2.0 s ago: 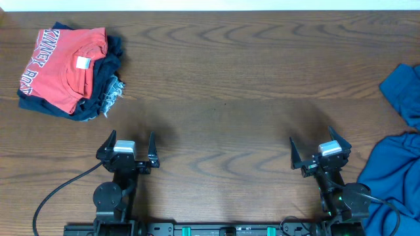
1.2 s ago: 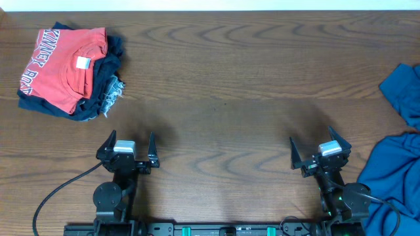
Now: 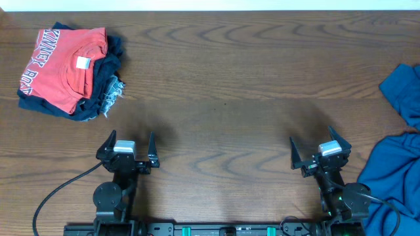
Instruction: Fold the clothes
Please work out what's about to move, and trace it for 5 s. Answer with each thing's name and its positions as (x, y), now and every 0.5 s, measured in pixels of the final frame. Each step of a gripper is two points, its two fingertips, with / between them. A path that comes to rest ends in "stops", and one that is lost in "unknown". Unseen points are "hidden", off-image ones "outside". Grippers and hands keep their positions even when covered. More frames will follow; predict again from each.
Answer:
blue t-shirt: (402, 164) (402, 164) (402, 164) (402, 164) (402, 164) (402, 164) (402, 164) (402, 164) (400, 159) (392, 150) (340, 128)
robot's left gripper: (117, 131)/(152, 133) (117, 131)/(152, 133) (117, 131)/(152, 133) (118, 127)/(154, 130) (110, 120)/(147, 119) (112, 104)/(149, 102) (118, 111)/(153, 109) (119, 113)/(154, 111) (119, 113)/(154, 111) (115, 114)/(150, 111) (78, 97)/(121, 91)
robot's right gripper: (290, 138)/(325, 128) (290, 138)/(325, 128) (290, 138)/(325, 128) (292, 136)/(326, 126) (285, 124)/(316, 116) (273, 113)/(300, 113) (337, 76)/(367, 91) (385, 96)/(413, 115) (390, 108)/(408, 118) (340, 88)/(340, 88) (191, 123)/(208, 113)

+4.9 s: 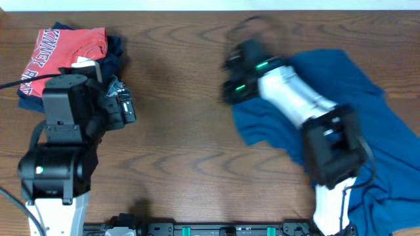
blue t-shirt: (343, 128) (331, 127) (322, 125) (322, 125) (322, 125) (322, 125) (322, 125) (322, 125) (276, 125) (247, 121) (259, 117)
robot's left gripper: (81, 97)/(123, 92) (99, 97)/(139, 94) (177, 91)/(207, 98) (212, 108)/(237, 119) (210, 112)/(211, 112) (158, 96)/(167, 96) (212, 90)/(233, 97) (230, 102)/(233, 104) (161, 95)/(162, 95) (132, 82)/(147, 80) (134, 78)/(150, 76)
robot's right gripper: (212, 105)/(225, 100) (221, 91)/(243, 84) (312, 64)/(341, 74) (323, 82)/(351, 96) (315, 99)/(341, 111) (318, 97)/(345, 107) (318, 98)/(344, 108) (318, 99)/(344, 109) (319, 99)/(347, 110) (338, 114)/(360, 128) (329, 110)/(348, 120)

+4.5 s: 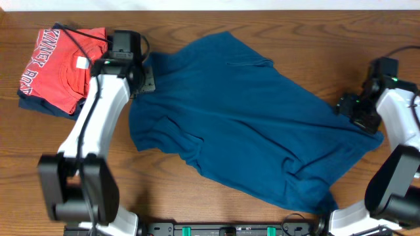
blue t-shirt: (247, 121) (259, 117) (271, 112) (281, 108) (281, 108) (281, 108) (281, 108) (287, 109) (297, 111) (294, 110) (278, 108)
robot's left gripper: (132, 82)/(147, 80) (134, 78)/(150, 76) (135, 78)/(151, 77) (144, 79)/(164, 78) (159, 106)/(178, 108) (160, 121)/(170, 123) (159, 129)/(173, 131) (156, 121)/(175, 123) (159, 102)/(180, 103) (175, 95)/(179, 95) (146, 89)/(146, 89)
robot's right gripper: (338, 114)/(360, 128) (329, 110)/(348, 120) (340, 89)/(340, 89) (367, 43)/(382, 54) (351, 81)/(364, 94) (337, 116)/(352, 129) (363, 154)/(379, 172) (384, 156)/(384, 156) (407, 127)/outside (379, 113)/(391, 130) (363, 108)/(378, 124)

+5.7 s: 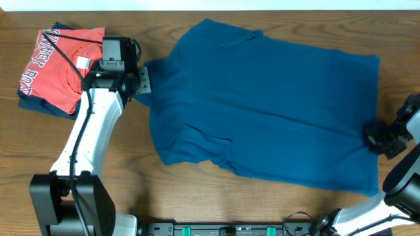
blue t-shirt: (260, 107) (266, 105) (266, 105) (266, 105) (266, 105) (266, 105) (266, 106) (266, 106) (266, 107) (266, 106) (266, 100)
robot's left gripper: (130, 82)/(147, 80) (135, 96)/(153, 95) (157, 113)/(175, 113) (189, 123)/(205, 127) (192, 131)/(208, 135) (194, 133)/(208, 136) (197, 138)/(199, 138) (198, 129)/(199, 129) (197, 129)/(200, 129) (196, 134)/(197, 134) (192, 119)/(192, 119)
robot's right gripper: (370, 143)/(372, 145) (369, 118)/(384, 139) (384, 112)/(399, 134) (361, 122)/(377, 143) (354, 131)/(371, 153) (354, 131)/(371, 152) (369, 142)/(382, 161) (384, 176)/(391, 193) (379, 184)/(380, 187) (389, 170)/(389, 170) (395, 159)/(395, 159)

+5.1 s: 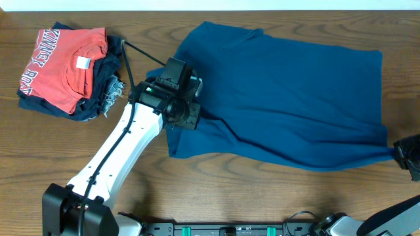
blue t-shirt: (266, 99) (264, 91) (263, 87) (261, 83) stops
robot's left gripper: (191, 115)/(192, 115) (190, 88)/(191, 89) (188, 75)/(189, 76) (179, 73)/(180, 73) (178, 72)/(179, 72) (169, 70)/(190, 76) (169, 90)/(188, 95) (172, 85)/(186, 88) (177, 83)/(190, 86) (185, 87)/(185, 87) (186, 65)/(186, 65)
robot's right gripper: (396, 154)/(396, 154) (387, 136)/(387, 136) (385, 116)/(385, 116) (391, 104)/(391, 104) (389, 101)/(390, 103) (376, 97)/(385, 114) (366, 101)/(373, 112) (357, 107)/(363, 116) stops

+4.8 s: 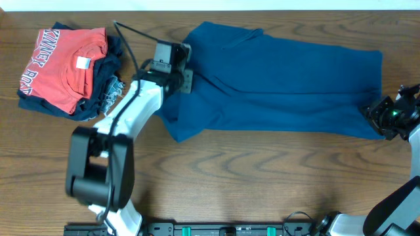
robot's left gripper: (185, 75)/(185, 75) (189, 59)/(190, 59) (202, 60)/(202, 60) (217, 60)/(217, 60) (232, 69)/(233, 69) (242, 71)/(242, 71) (236, 69)/(244, 73) (217, 67)/(234, 74) (217, 96)/(217, 96) (219, 106)/(222, 107) (233, 73)/(235, 74)

